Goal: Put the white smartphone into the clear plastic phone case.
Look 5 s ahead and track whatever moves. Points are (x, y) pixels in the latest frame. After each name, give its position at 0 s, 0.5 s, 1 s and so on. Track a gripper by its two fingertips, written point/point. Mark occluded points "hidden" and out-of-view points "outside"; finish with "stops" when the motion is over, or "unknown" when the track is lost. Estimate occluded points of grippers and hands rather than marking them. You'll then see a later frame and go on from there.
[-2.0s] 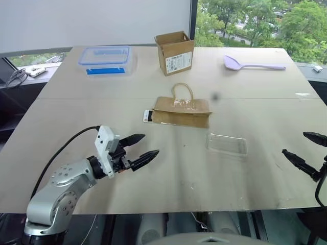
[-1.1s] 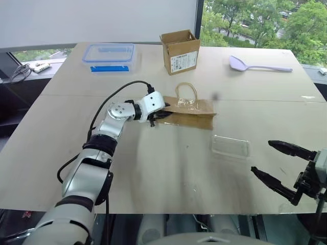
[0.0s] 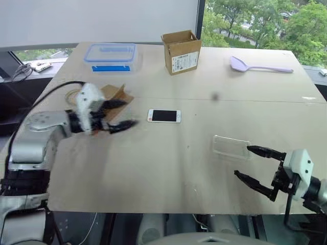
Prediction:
white smartphone: (162, 116) (162, 116) (162, 116) (162, 116) (162, 116) (162, 116) (162, 116) (162, 116) (158, 117) stops
clear plastic phone case: (230, 145) (230, 145) (230, 145) (185, 140) (170, 137) (176, 140) (176, 143) stops
left gripper: (128, 103)/(138, 121) (201, 126)/(204, 149) (226, 144)/(227, 153) (181, 145)/(182, 149) (165, 144)/(165, 146) (170, 144)/(172, 153) (175, 141)/(178, 166) (134, 133)/(147, 151) (127, 134)/(145, 152) (125, 134)/(144, 151) (129, 131)/(148, 148)
right gripper: (247, 147)/(234, 172) (276, 167)/(258, 190) (285, 174)/(262, 196) (251, 146)/(233, 169) (232, 136)/(218, 160) (227, 132)/(215, 155) (222, 115)/(212, 136) (176, 107)/(170, 125) (161, 112)/(158, 126) (164, 112)/(160, 126) (169, 113)/(162, 128)

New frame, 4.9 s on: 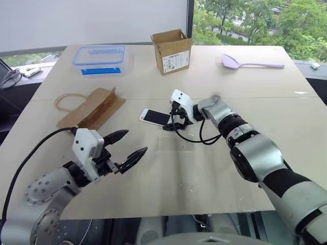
white smartphone: (156, 118) (153, 118) (167, 113) (177, 135) (180, 143) stops
left gripper: (129, 131)/(148, 147) (129, 134)/(147, 150) (132, 139)/(148, 157) (134, 140)/(147, 161) (134, 142)/(145, 163) (134, 143)/(145, 164) (133, 144)/(145, 165) (134, 144)/(146, 165) (136, 144)/(146, 163) (141, 147)/(147, 158) (145, 149)/(146, 153)
right gripper: (170, 113)/(162, 128) (166, 113)/(160, 127) (180, 105)/(178, 122) (190, 125)/(188, 144) (192, 133)/(191, 151) (193, 132)/(191, 150) (193, 132)/(192, 150) (194, 132)/(193, 151) (191, 131)/(190, 147) (183, 130)/(182, 138) (175, 129)/(175, 131)

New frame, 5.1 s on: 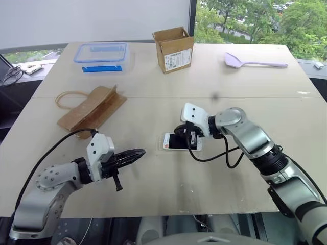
right gripper: (174, 130)/(174, 132) (173, 135)/(173, 137) (171, 138)/(171, 140) (172, 140)/(171, 142) (171, 142)/(171, 144) (172, 143)/(171, 145) (172, 143)/(171, 145) (170, 137)/(170, 139) (171, 130)/(170, 133) (172, 135)/(171, 138) (171, 141)/(170, 143)

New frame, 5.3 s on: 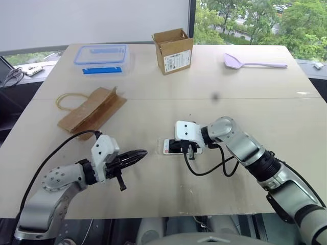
right gripper: (170, 144)/(170, 146) (169, 141)/(168, 143) (171, 145)/(170, 147) (174, 154)/(175, 157) (175, 153)/(175, 155) (172, 145)/(172, 147) (169, 141)/(169, 143) (167, 143)/(166, 145) (167, 143)/(166, 145) (188, 133)/(187, 135) (200, 137)/(199, 139)

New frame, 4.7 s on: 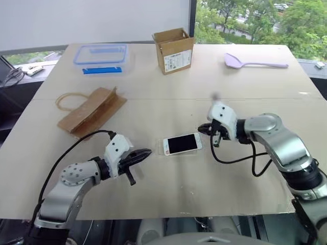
white smartphone: (182, 144) (181, 144) (177, 144) (175, 144) (174, 144) (176, 144) (179, 144) (179, 144) (179, 143) (177, 143) (175, 143)
left gripper: (151, 150)/(152, 152) (153, 150)/(154, 152) (156, 148)/(157, 150) (155, 148)/(155, 150) (154, 149)/(154, 151) (155, 148)/(156, 150) (158, 147)/(159, 149) (158, 147)/(159, 149) (158, 146)/(159, 148) (157, 145)/(157, 148) (155, 146)/(155, 149)
right gripper: (198, 128)/(198, 130) (201, 142)/(200, 144) (196, 145)/(196, 148) (194, 145)/(194, 147) (195, 142)/(195, 144) (194, 138)/(193, 140) (193, 137)/(192, 139) (200, 137)/(199, 139) (197, 138)/(197, 140) (195, 137)/(195, 139) (193, 137)/(193, 139)

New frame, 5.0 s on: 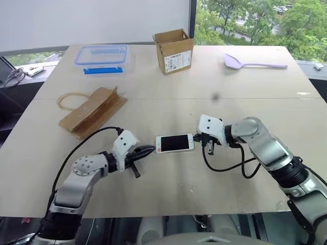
left gripper: (155, 146)/(155, 149) (165, 143)/(165, 145) (172, 141)/(173, 143) (171, 142)/(172, 144) (170, 144)/(171, 146) (172, 145)/(173, 147) (173, 146)/(174, 149) (175, 146)/(176, 148) (176, 140)/(177, 142) stops
right gripper: (193, 137)/(193, 139) (196, 133)/(196, 135) (195, 132)/(195, 134) (192, 138)/(192, 140) (189, 142)/(189, 144) (187, 143)/(187, 145) (185, 144)/(185, 146) (190, 145)/(190, 147) (199, 148)/(200, 150) (193, 146)/(193, 148) (192, 148)/(193, 150)

